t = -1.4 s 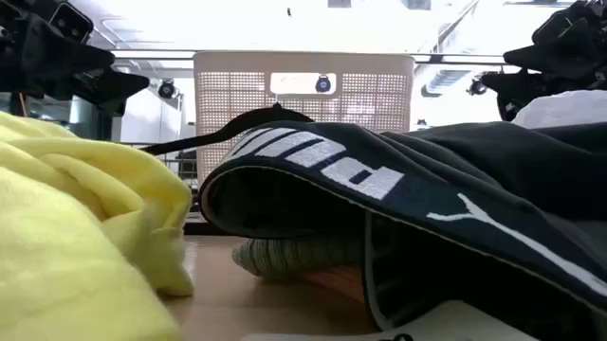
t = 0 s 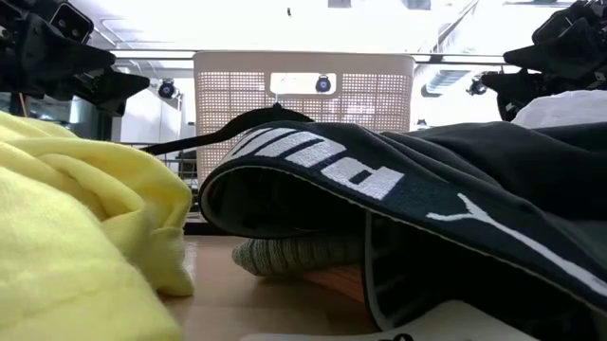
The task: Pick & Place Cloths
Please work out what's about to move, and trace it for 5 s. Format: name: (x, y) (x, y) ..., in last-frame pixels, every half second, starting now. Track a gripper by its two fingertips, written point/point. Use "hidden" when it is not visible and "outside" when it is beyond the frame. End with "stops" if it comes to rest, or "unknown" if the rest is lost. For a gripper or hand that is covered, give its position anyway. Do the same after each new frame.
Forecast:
robot's right gripper: (503, 63)/(483, 83) (504, 24)/(485, 53) (471, 51)/(465, 75) (458, 83)/(465, 96) (481, 135)/(495, 144) (488, 166)/(503, 172) (503, 184)/(514, 186) (507, 193)/(518, 194) (507, 205)/(518, 205) (511, 201)/(511, 201) (469, 115)/(469, 115)

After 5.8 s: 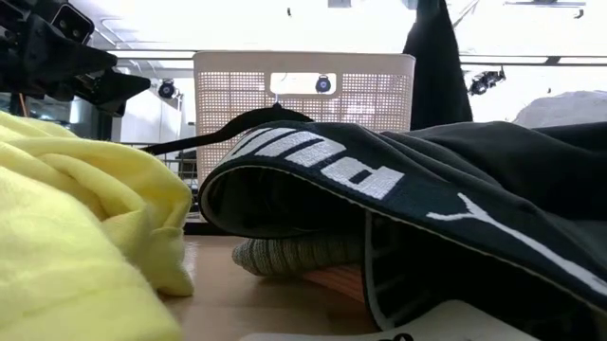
black garment: (439, 106) (429, 81) (409, 43) (417, 14) (337, 24) (289, 33) (288, 33) (287, 33) (274, 30) (252, 26) (214, 28)
robot's left gripper: (145, 87)/(111, 68) (145, 87)/(111, 68) (147, 75)/(114, 53) (160, 26)/(146, 0) outside outside outside outside outside outside outside

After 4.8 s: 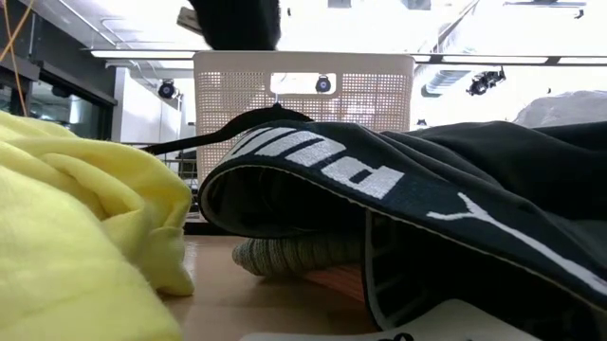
black garment: (237, 24) (179, 36) (156, 66) (152, 107) (156, 144) (159, 167) (159, 176) (159, 184) stops
robot's left gripper: outside outside outside (163, 37)/(163, 37) (169, 88)/(169, 88) (166, 129)/(166, 129) (160, 149)/(160, 149) (151, 150)/(158, 150) (153, 119)/(161, 117) (143, 108)/(141, 99) (109, 107)/(90, 92)
robot's right gripper: outside outside outside outside outside outside/(334, 9) (328, 2)/(339, 15) outside/(363, 6) (371, 14)/(380, 29) (401, 21)/(408, 40) (404, 22)/(411, 40)

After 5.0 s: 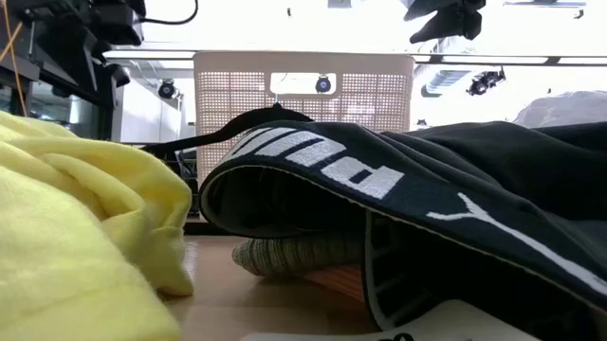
white cloth with label: hidden hidden hidden hidden hidden (131, 138) (144, 95) (166, 68) (163, 30) (158, 8) (154, 13)
robot's left gripper: (109, 107)/(90, 92) (84, 135)/(50, 128) (93, 163)/(54, 166) (100, 182)/(64, 188) (96, 172)/(95, 172) (147, 99)/(147, 99) (166, 43)/(166, 43) (172, 17)/(172, 17) outside outside outside

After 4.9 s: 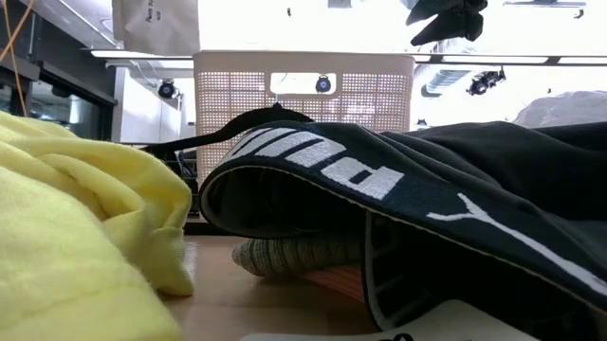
black garment: (159, 184) (159, 184) (159, 184) (160, 188) (161, 191) (161, 195) (161, 199) stops
white cloth with label: (156, 9) (142, 33) (154, 70) (158, 104) (162, 138) (166, 172) (168, 181) stops
robot's left gripper: outside outside (168, 19)/(168, 19) (166, 62)/(166, 62) (169, 104)/(169, 104) (168, 143)/(168, 143) (162, 166)/(162, 166) (159, 174)/(159, 175) (159, 170)/(164, 172) (159, 141)/(165, 142) (156, 94)/(163, 91)
robot's right gripper: (406, 25)/(413, 43) (406, 25)/(413, 43) (406, 25)/(413, 43) (406, 25)/(413, 43) (406, 25)/(413, 43) (412, 26)/(418, 45) (413, 24)/(420, 43) (413, 25)/(420, 43) (413, 24)/(420, 43) outside/(422, 21) outside

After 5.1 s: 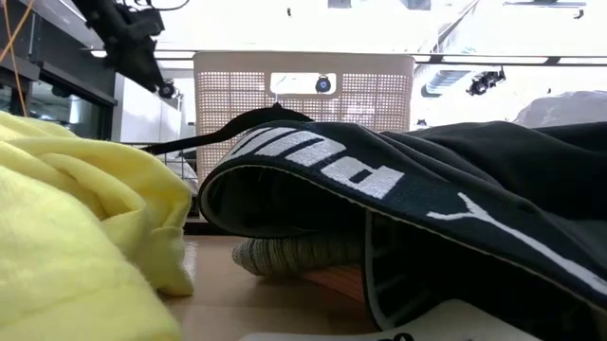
black Puma underwear: (436, 218) (436, 218) (436, 218) (436, 218) (436, 219) (436, 180) (401, 63) (352, 7) (342, 5) (365, 7) (366, 11)
gray and pink ribbed sock: (375, 263) (375, 263) (375, 263) (375, 263) (375, 263) (373, 258) (371, 232) stops
robot's left gripper: (154, 88)/(161, 84) (160, 85)/(166, 79) (162, 84)/(168, 78) (162, 84)/(168, 78) (162, 84)/(168, 78) (168, 80)/(172, 70) (182, 59)/(181, 42) (205, 12)/outside outside outside outside
robot's right gripper: outside (426, 42)/(398, 64) (399, 138)/(381, 141) (397, 163)/(384, 164) (409, 166)/(408, 166) (371, 21)/(371, 21) outside outside outside outside outside

